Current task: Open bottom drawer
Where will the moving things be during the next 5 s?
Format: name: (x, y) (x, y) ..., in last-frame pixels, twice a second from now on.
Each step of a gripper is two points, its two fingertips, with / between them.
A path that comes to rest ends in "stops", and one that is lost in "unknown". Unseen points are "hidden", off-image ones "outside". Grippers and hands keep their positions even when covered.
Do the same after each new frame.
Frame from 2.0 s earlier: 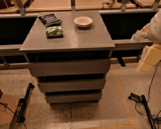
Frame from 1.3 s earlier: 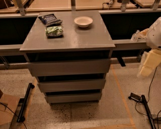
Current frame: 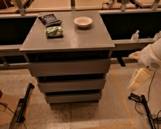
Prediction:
robot gripper: (129, 56)/(130, 90) (117, 65)/(114, 95) (108, 72)/(104, 99) (101, 79)/(98, 105) (96, 86)/(93, 110) (91, 92)/(89, 112) (90, 94)/(89, 113) (90, 94)/(88, 113) (92, 94)/(89, 111) (94, 93)/(91, 109) (94, 93)/(90, 108)

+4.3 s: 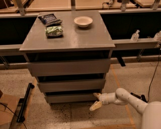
robot gripper: (94, 94)/(91, 110) (94, 93)/(91, 108) (94, 92)/(90, 107) (94, 92)/(89, 106) (93, 91)/(88, 104) (92, 90)/(87, 102) (92, 89)/(86, 101) (91, 90)/(85, 101) (90, 91)/(85, 100) (88, 93)/(85, 98) (86, 95)/(85, 97)

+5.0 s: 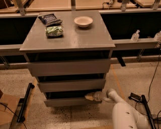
grey bottom drawer: (73, 99) (73, 101) (73, 102) (73, 104) (73, 106) (74, 107) (74, 108) (74, 109) stops
robot gripper: (86, 95)/(85, 97) (88, 97)/(87, 99) (88, 99)/(87, 101) (88, 102)/(87, 104) (88, 105)/(87, 107) (89, 108)/(88, 110) (91, 110)/(90, 112) (92, 112)/(92, 114) stops

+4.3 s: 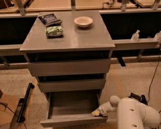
robot gripper: (92, 112)/(92, 114) (92, 112)/(92, 114) (92, 112)/(92, 114) (92, 112)/(92, 114) (92, 112)/(92, 114) (92, 112)/(92, 114) (88, 111)/(87, 113) (81, 110)/(81, 112) (79, 117)/(78, 120) (80, 114)/(80, 116) (80, 111)/(80, 112)

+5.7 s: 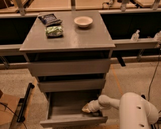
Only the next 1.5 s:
robot gripper: (83, 109)/(82, 110) (86, 109)/(85, 111) (88, 113)/(88, 115) (88, 114)/(88, 116)

